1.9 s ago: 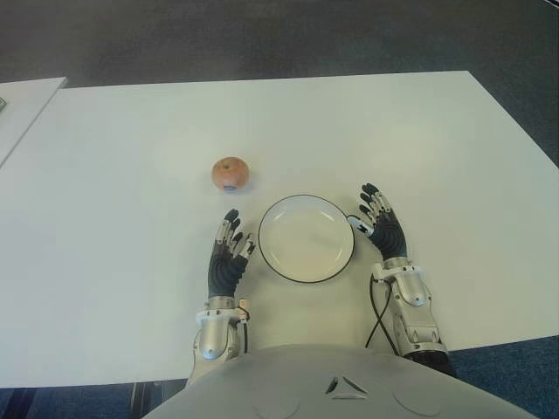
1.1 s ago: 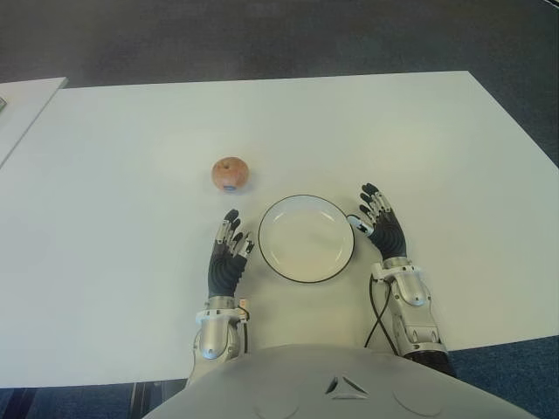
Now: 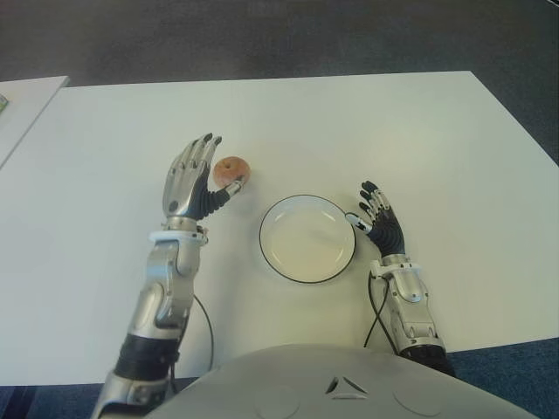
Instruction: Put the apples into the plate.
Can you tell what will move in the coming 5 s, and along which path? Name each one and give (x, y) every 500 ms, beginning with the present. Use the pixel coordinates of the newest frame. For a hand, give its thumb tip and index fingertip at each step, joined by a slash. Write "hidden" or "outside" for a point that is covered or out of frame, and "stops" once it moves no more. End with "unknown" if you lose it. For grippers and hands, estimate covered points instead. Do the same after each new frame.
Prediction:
left robot hand: (243, 177)/(220, 138) (245, 168)/(226, 117) (248, 173)/(232, 129) (252, 175)/(239, 137) (255, 178)/(244, 143) (258, 182)/(246, 148) (260, 183)/(247, 148) (262, 184)/(249, 148) (262, 184)/(251, 147) (263, 184)/(249, 153) (263, 183)/(246, 156)
right robot hand: (347, 216)/(363, 184) (344, 214)/(362, 182) (342, 213)/(359, 182) (340, 212)/(357, 181) (340, 211)/(357, 180) (340, 210)/(356, 178) (341, 208)/(356, 177) (341, 207)/(356, 176) (344, 205)/(358, 175) (348, 205)/(363, 175) (351, 204)/(365, 175)

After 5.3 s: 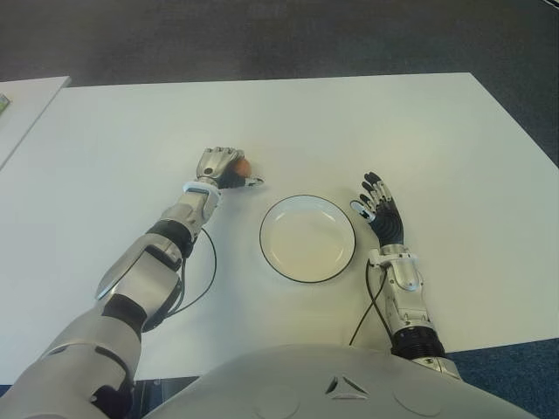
red apple: (232, 172) (231, 172) (230, 165) (239, 149) (264, 148) (297, 182) (313, 217) (312, 232) (309, 234) stops
left robot hand: (263, 182)/(243, 155) (263, 181)/(241, 156) (261, 175)/(240, 149) (273, 165)/(251, 131) (300, 172)/(279, 127) (331, 211)/(314, 160) (345, 248)/(330, 197) (345, 260)/(330, 213) (341, 260)/(325, 215) (338, 261)/(322, 216) (335, 260)/(321, 216)

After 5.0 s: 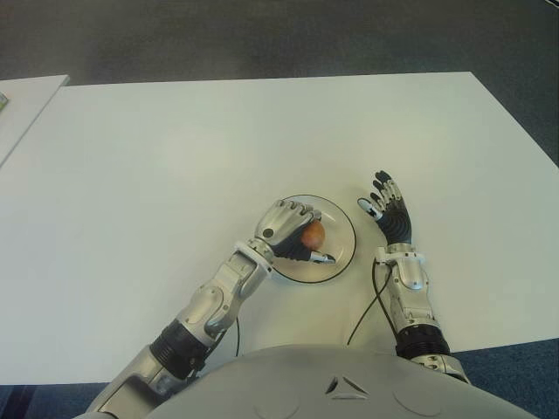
red apple: (305, 235) (300, 235) (301, 234) (301, 233) (301, 232) (300, 230) (300, 228) (300, 228) (300, 228) (295, 236) (285, 243)
left robot hand: (335, 260)/(321, 216) (332, 258)/(316, 216) (332, 257)/(320, 210) (333, 256)/(324, 203) (333, 255)/(326, 199) (332, 254)/(325, 197) (332, 252)/(325, 195) (333, 251)/(326, 194) (333, 251)/(326, 194) (333, 250)/(327, 193) (337, 248)/(333, 188)

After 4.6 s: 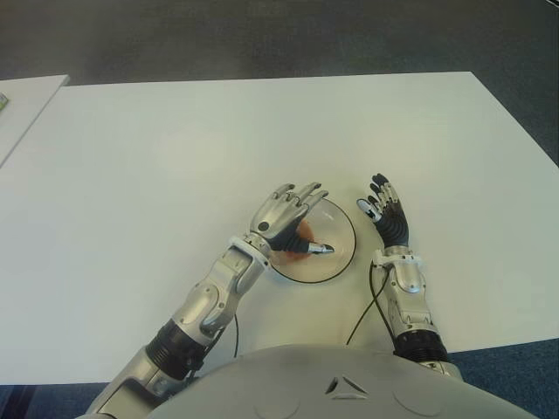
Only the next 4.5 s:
red apple: (293, 238) (283, 244) stops
left robot hand: (334, 250)/(328, 193) (338, 248)/(335, 187) (338, 246)/(334, 184) (324, 224)/(308, 168) (293, 209)/(268, 166) (263, 212)/(236, 180) (259, 213)/(235, 186) (257, 215)/(236, 190) (257, 216)/(239, 193) (257, 217)/(240, 195)
right robot hand: (358, 201)/(374, 177) (355, 203)/(371, 177) (354, 203)/(370, 178) (354, 203)/(370, 178) (354, 204)/(371, 178) (355, 207)/(372, 179) (355, 210)/(369, 181) stops

